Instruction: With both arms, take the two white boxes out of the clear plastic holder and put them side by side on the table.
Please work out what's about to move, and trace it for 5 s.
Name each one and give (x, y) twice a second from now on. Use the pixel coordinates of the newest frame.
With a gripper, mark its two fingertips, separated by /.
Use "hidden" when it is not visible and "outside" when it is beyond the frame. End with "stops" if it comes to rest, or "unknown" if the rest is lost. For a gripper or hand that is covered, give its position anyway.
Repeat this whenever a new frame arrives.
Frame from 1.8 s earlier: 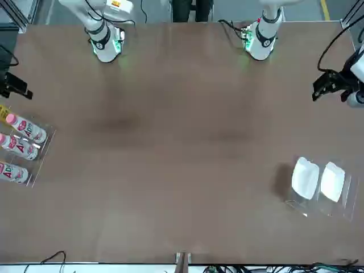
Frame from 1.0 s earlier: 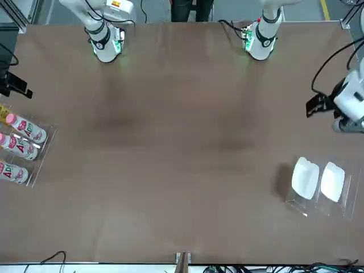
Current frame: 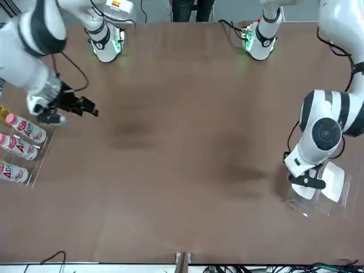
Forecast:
larger white box: (305, 178) (305, 178) (305, 178) (302, 181) (282, 177) (243, 161) (203, 145) (180, 140) (174, 142) stops
left gripper: (96, 116)/(98, 112) (113, 126)/(115, 122) (125, 131)/(126, 127) (126, 131)/(128, 127) (126, 131)/(128, 127) (127, 131)/(128, 127) (127, 131)/(128, 127) (127, 131)/(129, 127) (127, 131)/(129, 127) (127, 132)/(129, 128) (138, 134)/(139, 129)
right gripper: (288, 165)/(285, 156) (292, 171)/(298, 165) (295, 174)/(307, 171) (294, 176)/(304, 175) (276, 171)/(286, 171) (236, 155)/(246, 154) (197, 139)/(206, 137) (175, 134)/(184, 133) (170, 135)/(180, 134) (188, 138)/(199, 136) (227, 149)/(240, 146)

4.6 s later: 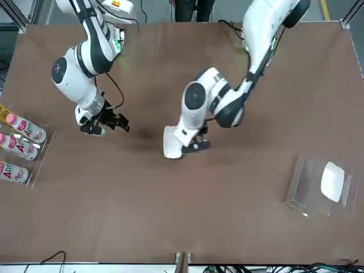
larger white box: (173, 142) (173, 142) (173, 142) (173, 142) (173, 142) (173, 142) (175, 143) (171, 148) (145, 157) (123, 163) (119, 167)
smaller white box: (333, 181) (333, 181) (333, 181) (333, 181) (333, 181) (332, 183) (328, 185) (283, 171) (245, 155) (208, 143) (189, 137)
left gripper: (127, 132)/(129, 128) (140, 134)/(142, 129) (153, 136)/(155, 130) (166, 138)/(168, 131) (169, 142)/(171, 134) (172, 140)/(174, 134) (168, 142)/(171, 133) (164, 146)/(168, 136) (138, 152)/(141, 147) (117, 157)/(120, 154) (114, 160)/(118, 158)
right gripper: (192, 139)/(204, 136) (236, 151)/(248, 148) (279, 164)/(293, 161) (323, 176)/(337, 173) (324, 180)/(338, 179) (325, 181)/(337, 181) (322, 181)/(333, 182) (279, 172)/(289, 171) (240, 152)/(249, 151) (202, 138)/(211, 136) (183, 133)/(193, 131)

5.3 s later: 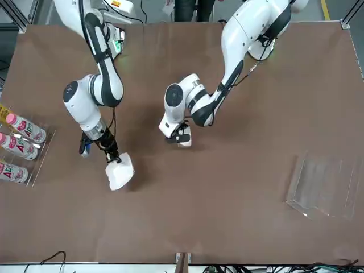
larger white box: (120, 171) (121, 174) (123, 177) (128, 178) (133, 179) stops
left gripper: (117, 163)/(121, 161) (118, 166)/(123, 164) (119, 169)/(125, 168) (124, 169)/(131, 168) (129, 170)/(136, 170) (128, 172)/(136, 173) (124, 174)/(133, 174) (118, 175)/(126, 172) (146, 155)/(149, 150) (163, 146)/(166, 139) (174, 141)/(177, 132)
right gripper: (179, 130)/(188, 127) (184, 133)/(194, 130) (189, 136)/(201, 134) (210, 142)/(218, 141) (250, 144)/(252, 141) (290, 128)/(288, 121) (303, 113)/(301, 107) (305, 113)/(303, 107) (308, 113)/(306, 107) (310, 112)/(308, 106) (312, 111)/(310, 106)

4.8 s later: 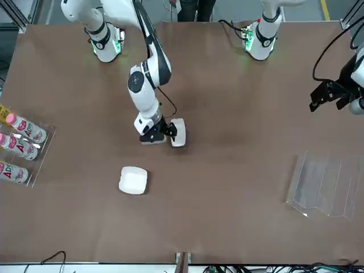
smaller white box: (178, 133) (178, 133) (178, 133) (178, 133) (178, 133) (176, 135) (157, 143) (120, 158) (91, 171) (84, 172) (92, 173)
left gripper: (173, 141)/(176, 133) (174, 140)/(177, 131) (175, 138)/(177, 130) (176, 137)/(178, 129) (173, 137)/(177, 127) (170, 138)/(174, 129) (151, 142)/(154, 138) (115, 154)/(118, 151) (87, 166)/(92, 164) (81, 166)/(86, 165) (89, 167)/(95, 166)

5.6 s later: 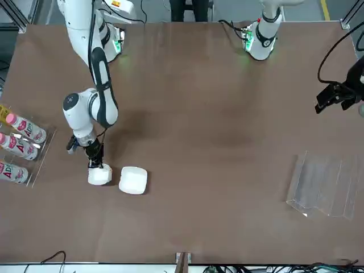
left gripper: (97, 168)/(102, 168) (101, 169)/(106, 169) (101, 170)/(106, 169) (100, 170)/(106, 169) (97, 170)/(106, 171) (96, 171)/(105, 173) (93, 171)/(104, 173) (84, 172)/(95, 171) (73, 170)/(83, 167) (79, 154)/(83, 149) (67, 144)/(70, 139)

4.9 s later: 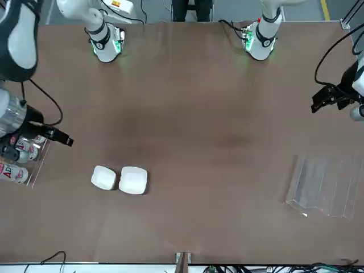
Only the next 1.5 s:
left gripper: (70, 146)/(73, 141) (53, 135)/(56, 130) (39, 125)/(43, 120) (25, 113)/(28, 108)

